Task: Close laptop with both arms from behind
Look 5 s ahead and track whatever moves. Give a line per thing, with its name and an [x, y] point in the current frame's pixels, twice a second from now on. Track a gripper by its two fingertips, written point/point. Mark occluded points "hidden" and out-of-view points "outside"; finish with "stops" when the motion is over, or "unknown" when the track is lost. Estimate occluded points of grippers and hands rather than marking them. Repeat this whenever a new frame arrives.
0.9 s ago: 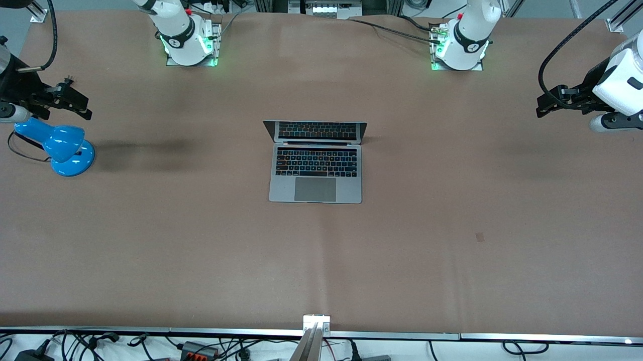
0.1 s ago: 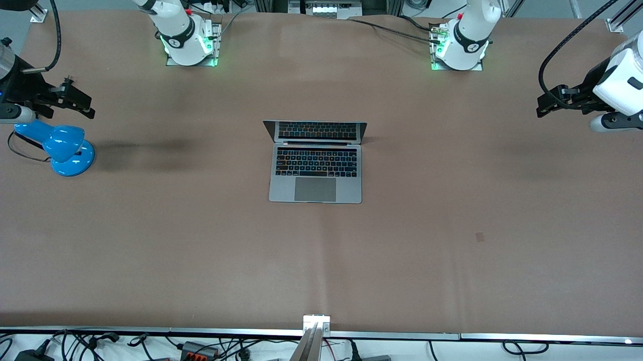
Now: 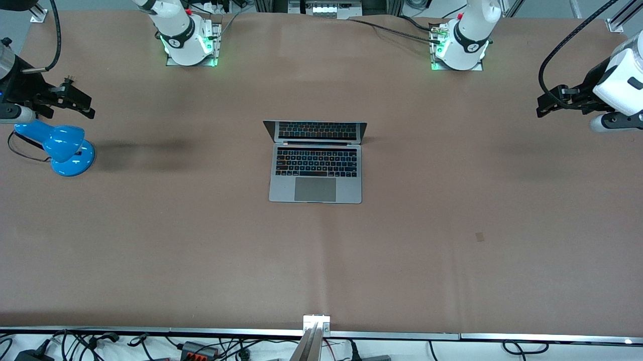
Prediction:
robot's left gripper: [538, 114]/[580, 112] [546, 115]/[565, 114] [554, 108]/[555, 108] [509, 95]/[509, 95] [423, 96]/[424, 96] [391, 87]/[391, 87] [369, 95]/[369, 96] [355, 119]/[355, 120] [351, 134]/[351, 134] [348, 148]/[348, 148] [351, 160]/[352, 160]
robot's right gripper: [53, 115]/[92, 116] [66, 117]/[88, 117] [81, 114]/[81, 114] [121, 107]/[122, 107] [201, 106]/[201, 106] [251, 99]/[251, 99] [273, 106]/[273, 106] [277, 123]/[277, 123] [276, 136]/[276, 136] [276, 153]/[276, 153] [273, 169]/[273, 169]

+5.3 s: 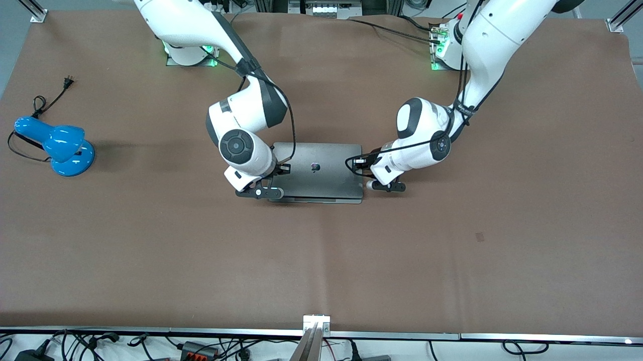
robot's left gripper: [351, 168]/[351, 168] [350, 172]/[350, 172] [349, 173]/[350, 173] [359, 170]/[359, 170] [399, 155]/[399, 155] [487, 132]/[488, 132] [544, 106]/[553, 106] [529, 111]/[563, 105] [529, 114]/[566, 109] [531, 119]/[569, 113] [532, 119]/[571, 113]
robot's right gripper: [274, 173]/[274, 173] [276, 180]/[277, 180] [277, 181]/[277, 181] [275, 188]/[275, 188] [238, 185]/[239, 185] [172, 181]/[187, 181] [114, 174]/[152, 176] [57, 176]/[96, 179] [37, 173]/[77, 175] [39, 153]/[79, 155] [49, 130]/[88, 131]

